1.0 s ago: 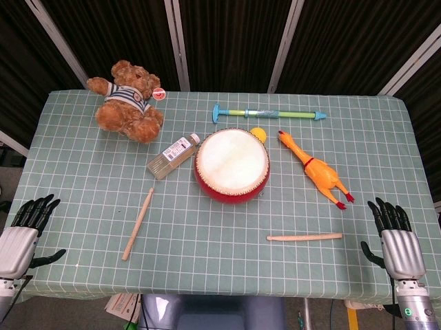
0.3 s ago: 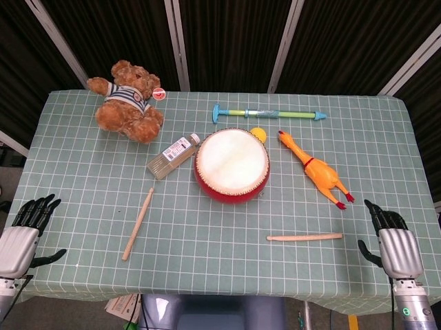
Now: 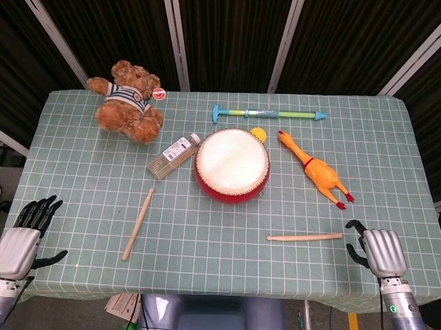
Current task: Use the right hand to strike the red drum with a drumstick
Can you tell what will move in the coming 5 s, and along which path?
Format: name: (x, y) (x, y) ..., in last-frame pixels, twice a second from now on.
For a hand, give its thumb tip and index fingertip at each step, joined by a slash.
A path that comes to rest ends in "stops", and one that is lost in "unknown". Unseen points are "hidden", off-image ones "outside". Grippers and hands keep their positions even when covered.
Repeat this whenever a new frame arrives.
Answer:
wooden drumstick: (305, 237) (305, 237) (305, 237) (305, 237) (305, 235) (303, 224) (312, 195) (307, 154) (298, 149) (285, 168) (271, 150)
right robot hand: (348, 244)/(346, 227) (326, 247)/(324, 234) (317, 245)/(314, 232) (318, 240)/(317, 231) (321, 238)/(321, 230) (321, 228)/(321, 221) (329, 204)/(330, 196) (318, 171)/(322, 163) (307, 163)/(309, 155) (298, 170)/(298, 159) (287, 153)/(289, 145)

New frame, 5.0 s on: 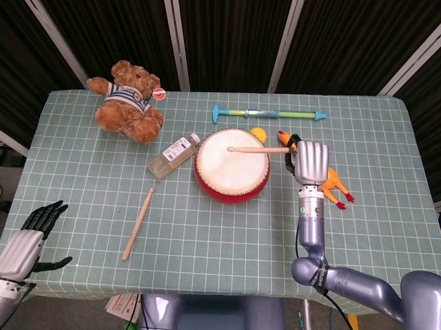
wooden drumstick: (271, 150) (302, 129) (295, 137) (278, 157) (277, 182) (295, 208) (308, 230) (305, 241) stops
right robot hand: (287, 153)/(289, 145) (302, 148)/(307, 142) (299, 151)/(304, 145) (291, 162)/(292, 153) (291, 180)/(288, 169) (310, 206)/(308, 196) (322, 229)/(320, 218) (324, 239)/(321, 218) (324, 241)/(320, 207) (344, 234)/(350, 190) (365, 261)/(370, 212)

